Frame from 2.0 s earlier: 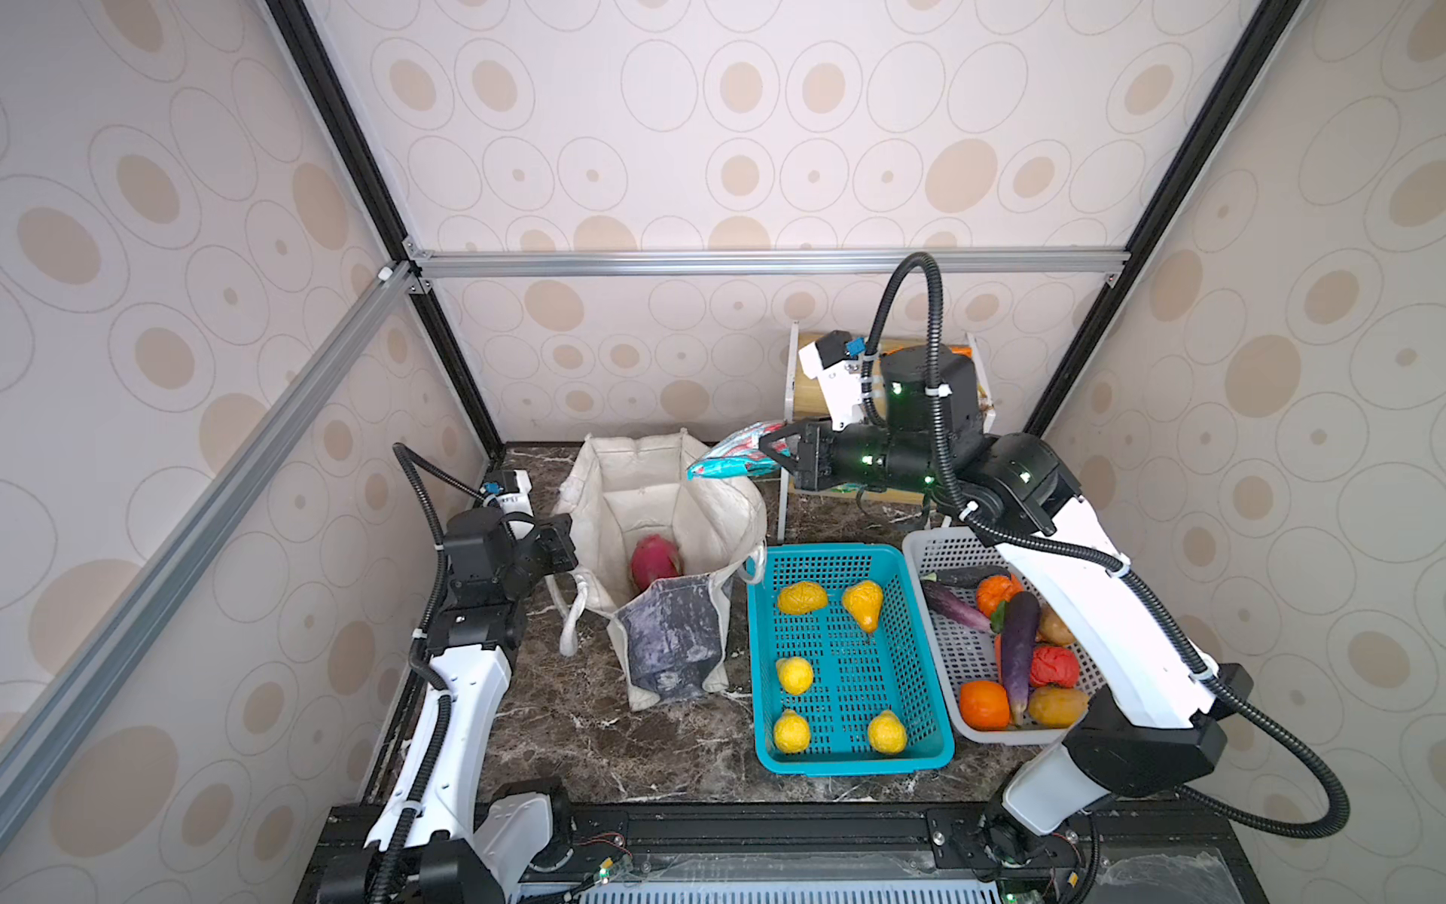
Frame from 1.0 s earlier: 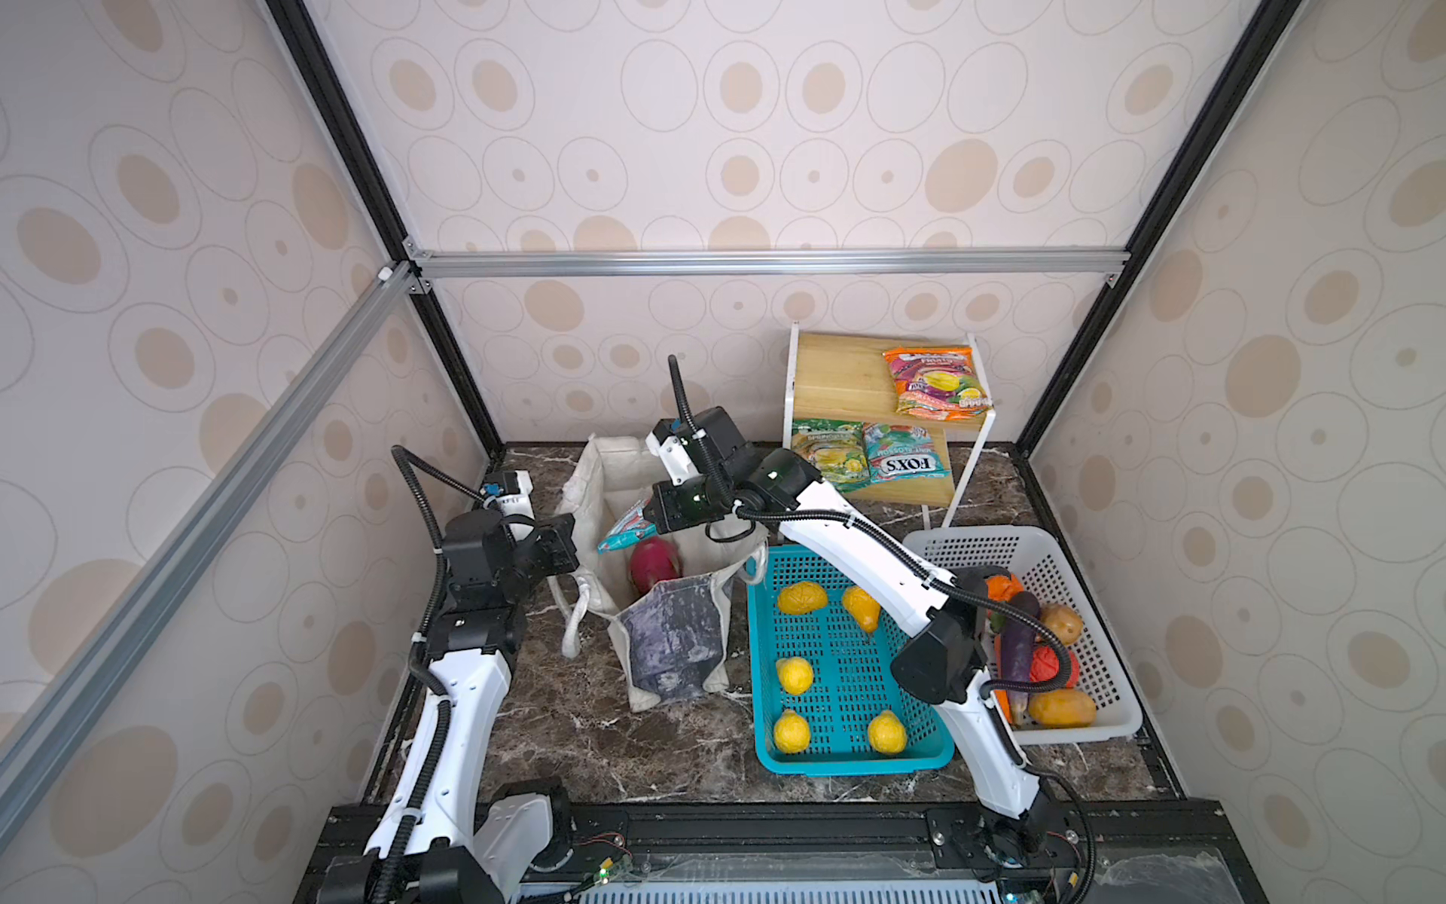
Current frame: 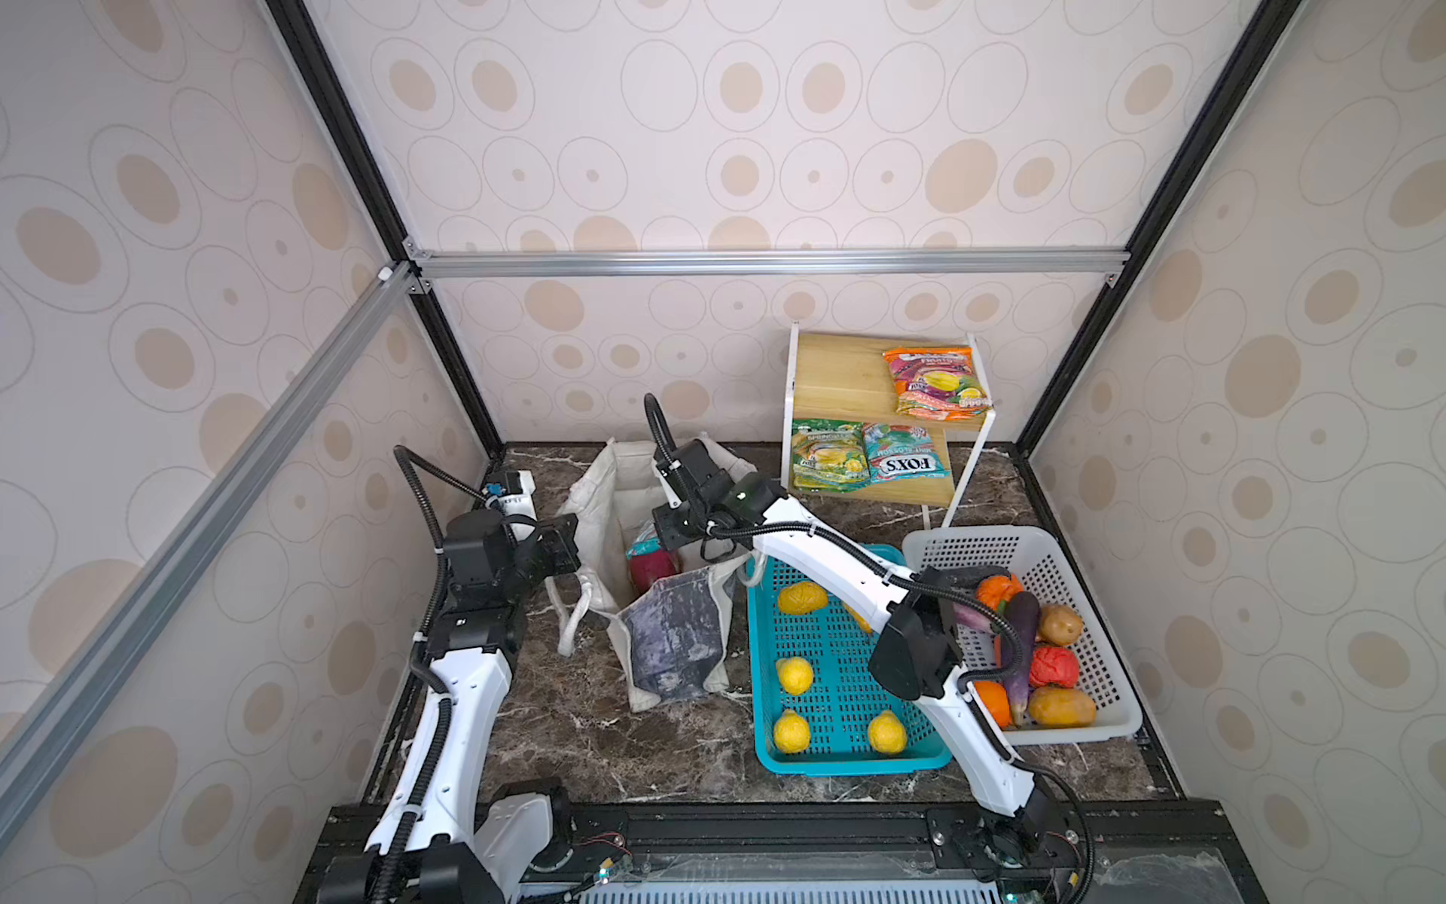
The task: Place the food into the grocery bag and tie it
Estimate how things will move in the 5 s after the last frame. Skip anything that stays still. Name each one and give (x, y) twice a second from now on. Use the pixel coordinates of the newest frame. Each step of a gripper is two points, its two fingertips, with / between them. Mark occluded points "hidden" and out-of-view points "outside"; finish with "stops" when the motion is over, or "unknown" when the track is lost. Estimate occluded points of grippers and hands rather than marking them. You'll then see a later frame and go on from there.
robot's right gripper: (665, 524)/(666, 524) (650, 552)/(697, 529) (752, 402)/(821, 383) (893, 378)/(960, 379) (846, 396)/(901, 399) (844, 387)/(903, 394) (911, 403)/(956, 422) (923, 409)/(931, 414) (914, 416)/(914, 416) (910, 410)/(928, 421) (911, 418)/(911, 418)

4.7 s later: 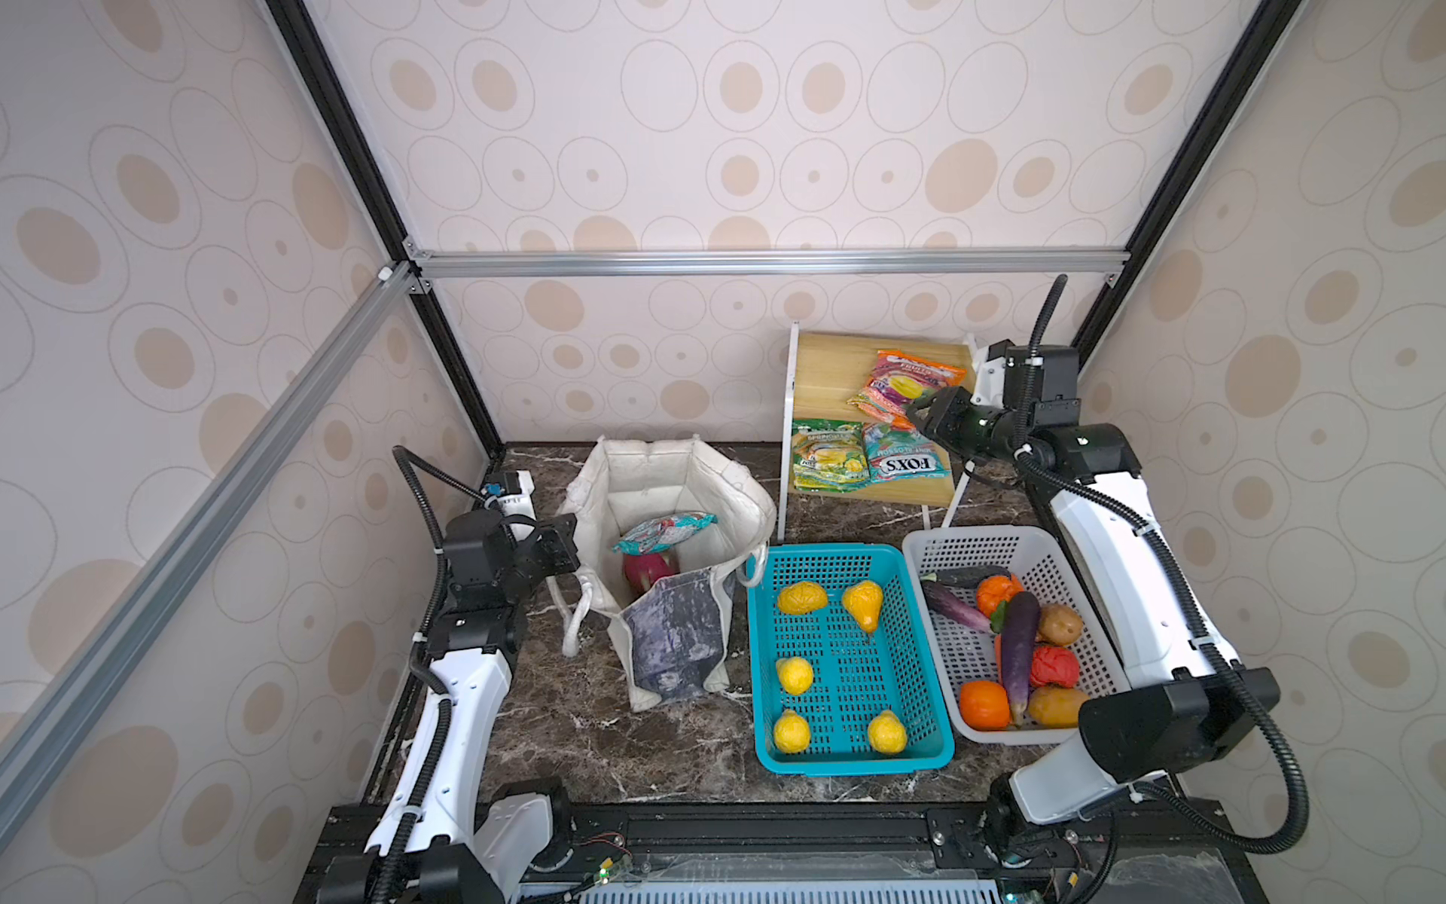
cream canvas grocery bag: (664, 570) (664, 570) (664, 570) (664, 570) (664, 570) (662, 570) (662, 570) (656, 554) (646, 517) (655, 539) (665, 561)
teal candy packet: (664, 531) (664, 531) (664, 531) (664, 531) (664, 531) (662, 533) (664, 533) (660, 533) (653, 499) (662, 511) (671, 522)
orange candy packet: (908, 389) (908, 389) (850, 414) (723, 482) (636, 550) (687, 565) (701, 561) (689, 566) (674, 547) (689, 556) (704, 565)
red dragon fruit: (648, 572) (648, 572) (648, 572) (648, 572) (648, 571) (644, 570) (644, 570) (640, 566) (633, 536) (645, 548) (657, 560)
robot's left gripper: (576, 515)/(576, 515) (576, 515)/(576, 515) (576, 515)/(576, 515) (576, 515)/(576, 515) (576, 516)/(576, 516) (576, 516)/(576, 516) (575, 516)/(575, 516) (573, 504)/(573, 504) (567, 457)/(567, 457) (583, 503)/(583, 503) (581, 510)/(581, 510)
robot's right gripper: (903, 412)/(920, 423) (909, 418)/(909, 418) (863, 403)/(863, 403) (714, 442)/(714, 442) (654, 547)/(654, 547) (678, 558)/(714, 546) (748, 516)/(804, 515) (743, 523)/(744, 523) (724, 488)/(724, 488) (742, 526)/(753, 525) (889, 513)/(956, 531)

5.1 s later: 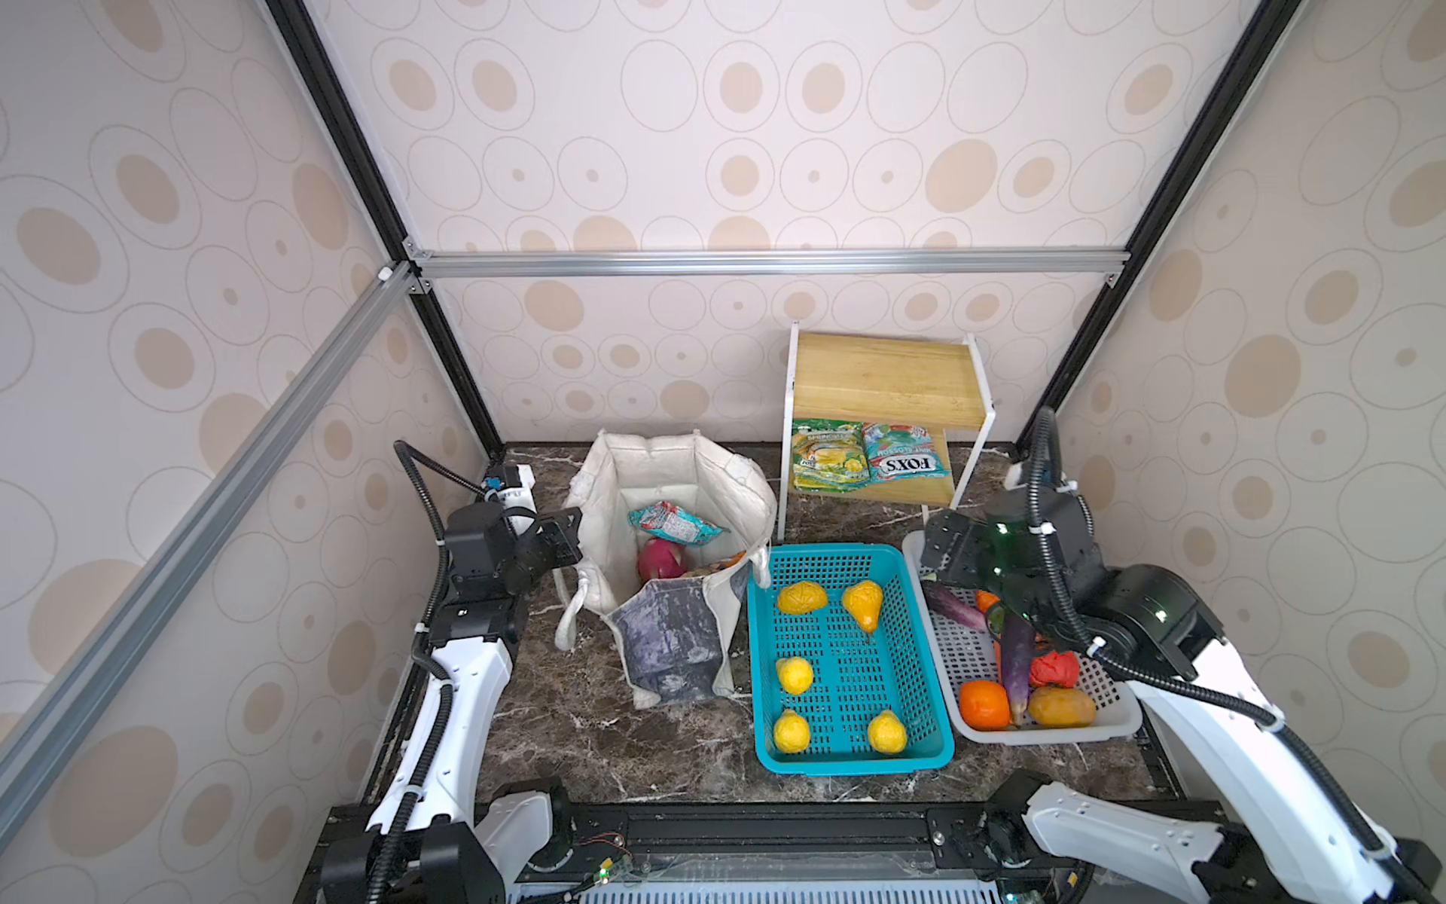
large dark purple eggplant: (1019, 651) (1019, 651) (1016, 650) (1011, 645) (1005, 639) (1005, 621) (1007, 597) (972, 553) (810, 477) (699, 451) (679, 431)
robot's right gripper: (929, 528)/(997, 550) (979, 593)/(1044, 625) (981, 611)/(1035, 633) (983, 622)/(1030, 640) (988, 628)/(1019, 640) (989, 615)/(1016, 627) (998, 582)/(1025, 594) (960, 538)/(986, 547) (786, 467)/(812, 466) (682, 447)/(707, 445) (666, 423)/(691, 423)

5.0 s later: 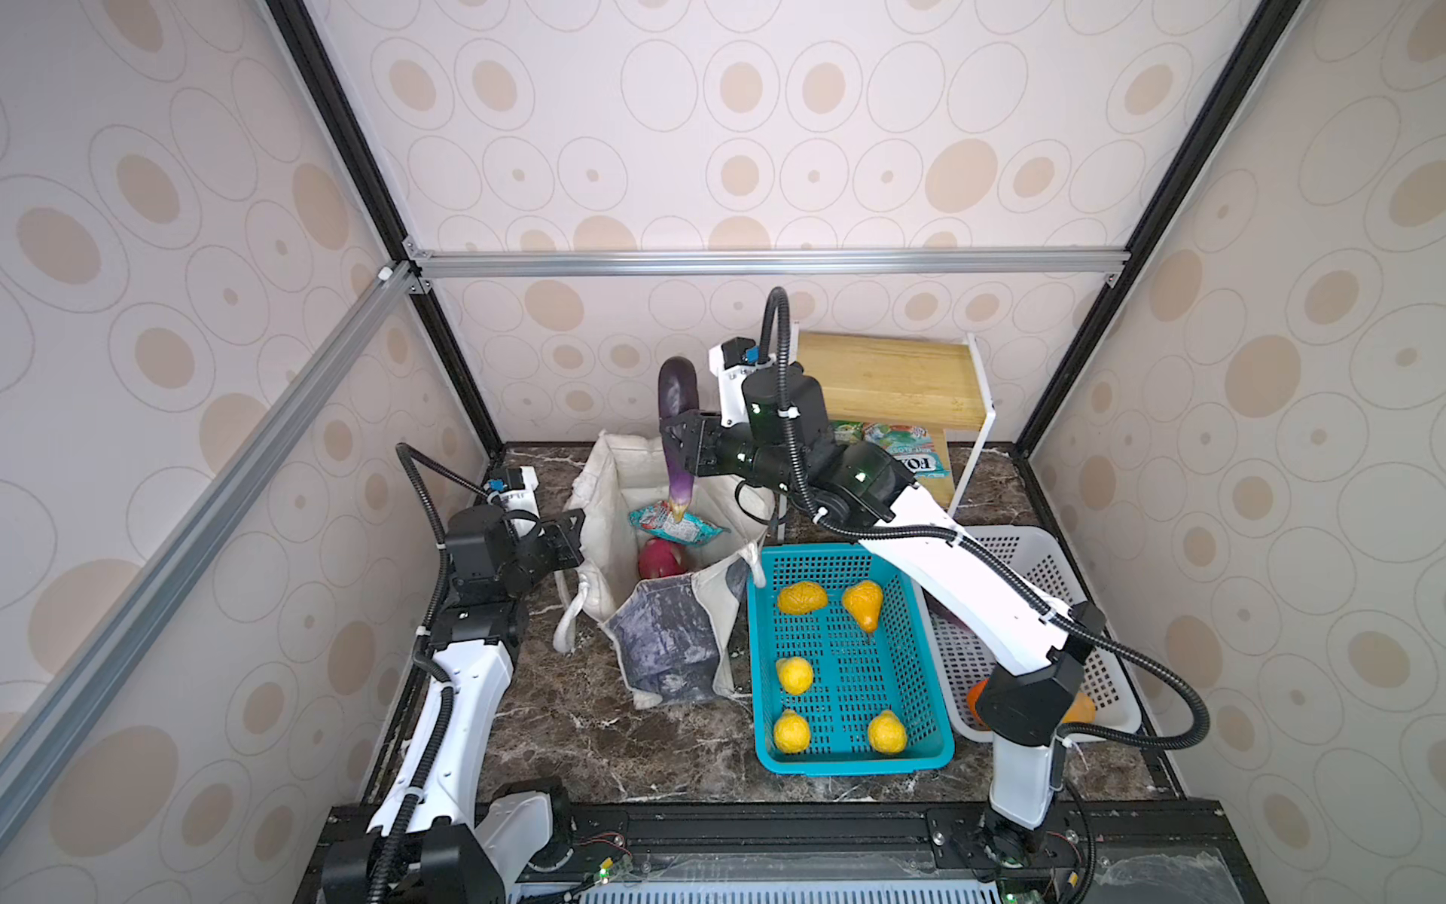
large dark purple eggplant: (678, 429) (664, 519) (668, 539) (686, 538) stops
round brown potato: hidden (1021, 615) (1021, 615) hidden hidden (1021, 615) (1021, 615) (1021, 615) (1021, 611) (1006, 570) (987, 519)
robot's right gripper: (663, 428)/(688, 427) (645, 533)/(669, 530) (641, 545)/(688, 536) (674, 475)/(738, 469) (896, 517)/(959, 529) (983, 584)/(1037, 622) (1006, 593)/(1055, 628) (1008, 599)/(1055, 633) (1004, 603)/(1043, 631) (1014, 590)/(1045, 613) (981, 534)/(1012, 550)

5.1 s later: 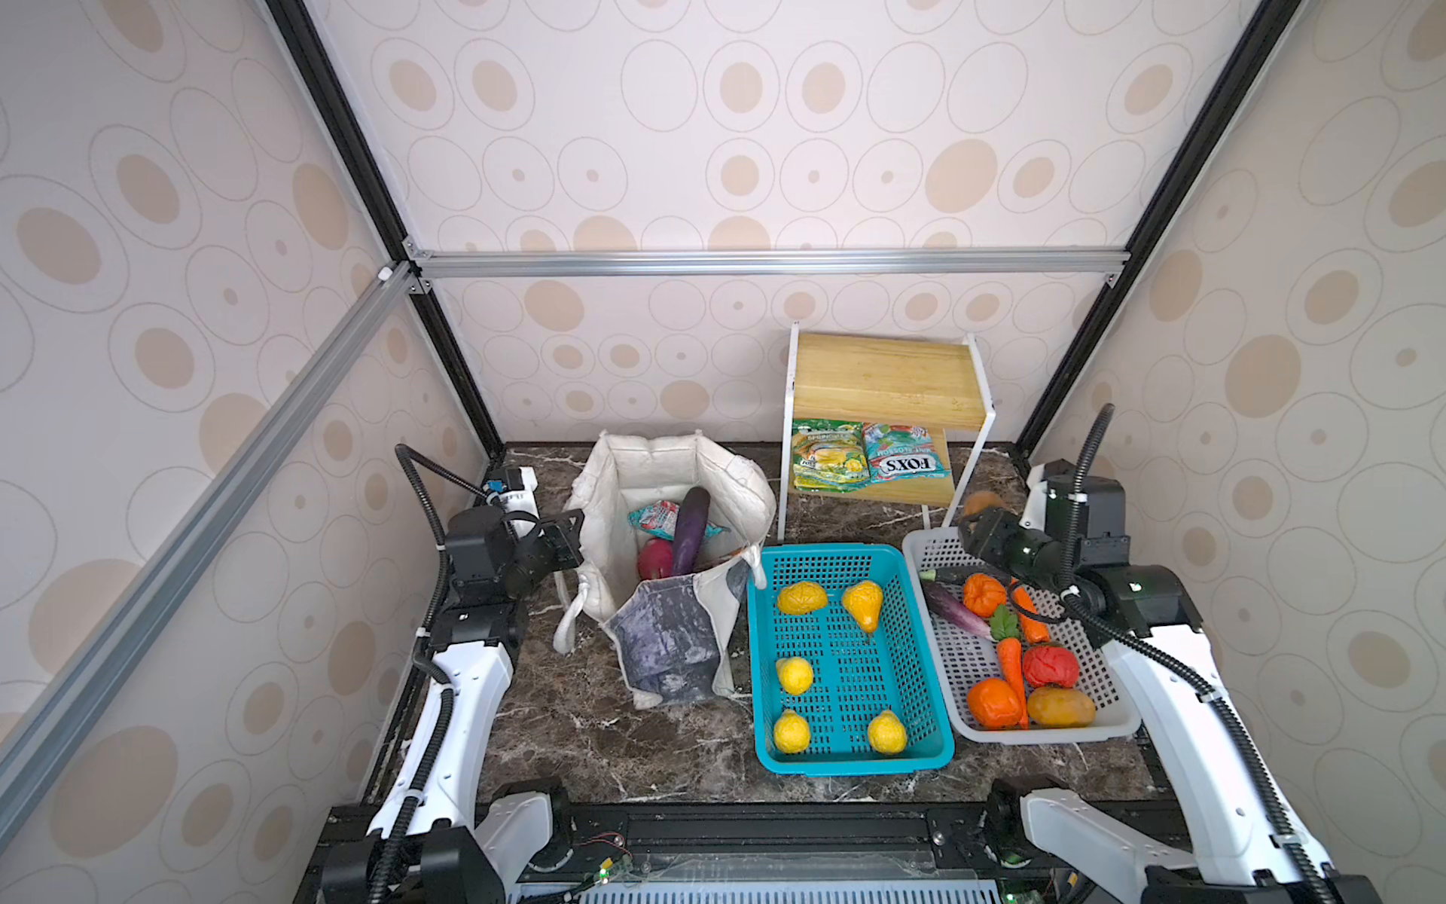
round brown potato: (983, 508) (777, 492) (661, 519) (662, 556) hidden (635, 593) (628, 594) hidden hidden hidden hidden
robot's left gripper: (583, 512)/(583, 512) (584, 512)/(584, 512) (585, 512)/(585, 512) (585, 512)/(585, 512) (584, 511)/(584, 511) (584, 488)/(584, 488) (594, 496)/(594, 496) (530, 429)/(573, 410) (493, 563)/(517, 521) (554, 611)/(552, 575) (575, 560)/(575, 559)
robot's right gripper: (958, 523)/(989, 536) (732, 499)/(764, 496) (647, 544)/(677, 538) (653, 552)/(710, 539) (750, 512)/(803, 515) (700, 522)/(700, 522) (712, 523)/(713, 523) (734, 535)/(735, 535) stops

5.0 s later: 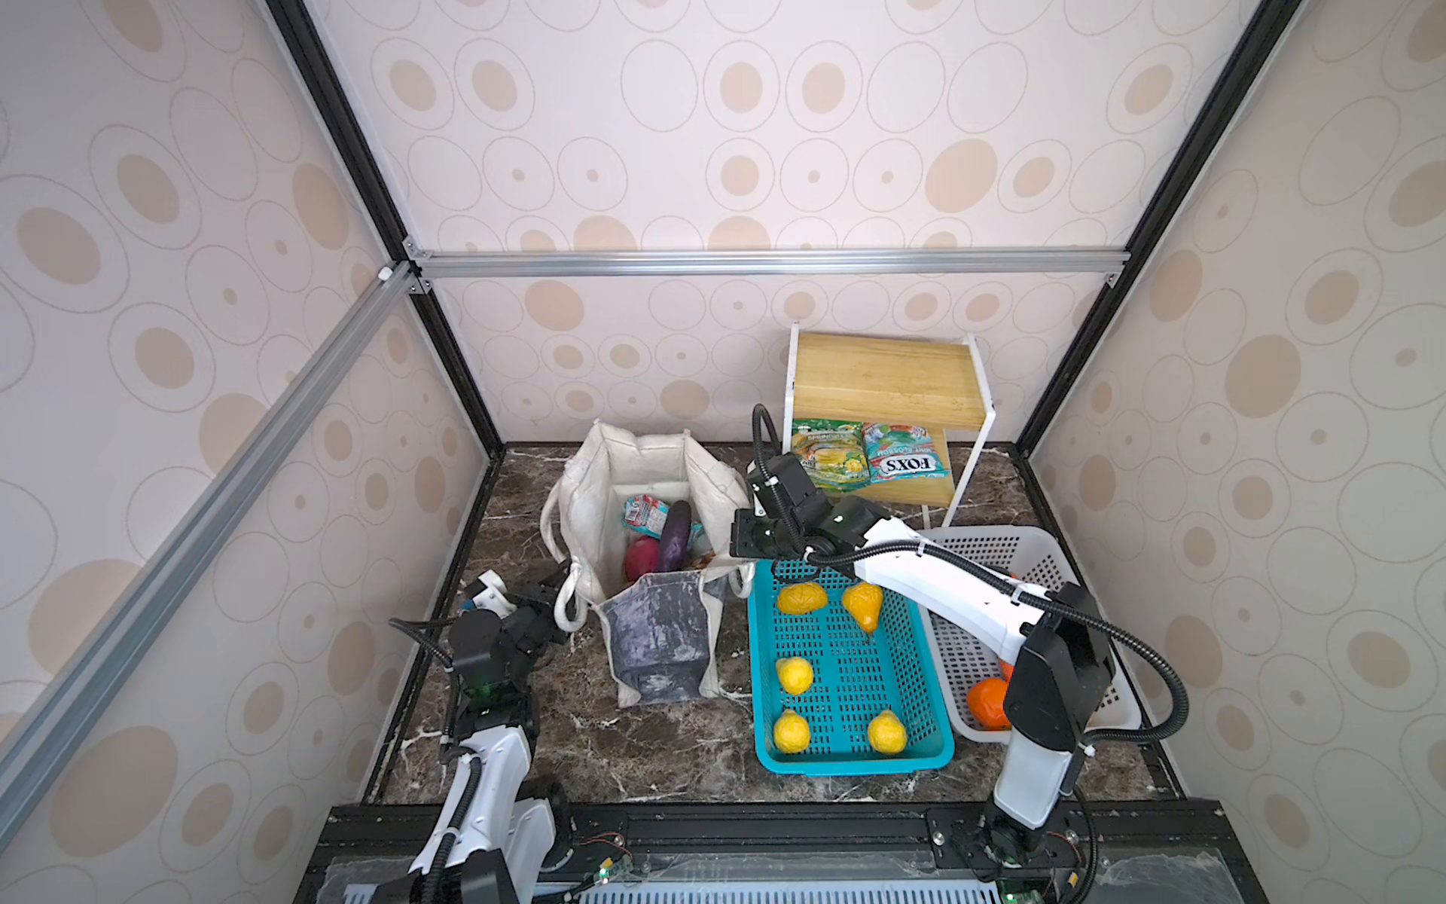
orange candy packet: (696, 567) (692, 567) (691, 567) (690, 567) (688, 566) (687, 564) (687, 560) (680, 576) stops
robot's left gripper: (576, 564)/(576, 564) (521, 487)/(521, 487) (482, 492)/(483, 491) (464, 516)/(465, 516) (467, 530)/(469, 529) (469, 532)/(469, 531) (472, 498)/(473, 497) (588, 459)/(588, 459) (656, 447)/(658, 446) (638, 439)/(658, 433) (628, 414)/(640, 410)
robot's right gripper: (733, 535)/(733, 535) (729, 535)/(732, 535) (756, 494)/(794, 501) (740, 542)/(763, 545) (717, 537)/(741, 540) (721, 532)/(722, 532) (755, 495)/(757, 495) (684, 461)/(686, 461) (642, 480)/(644, 479) (629, 455)/(631, 455) (623, 459)/(625, 459)

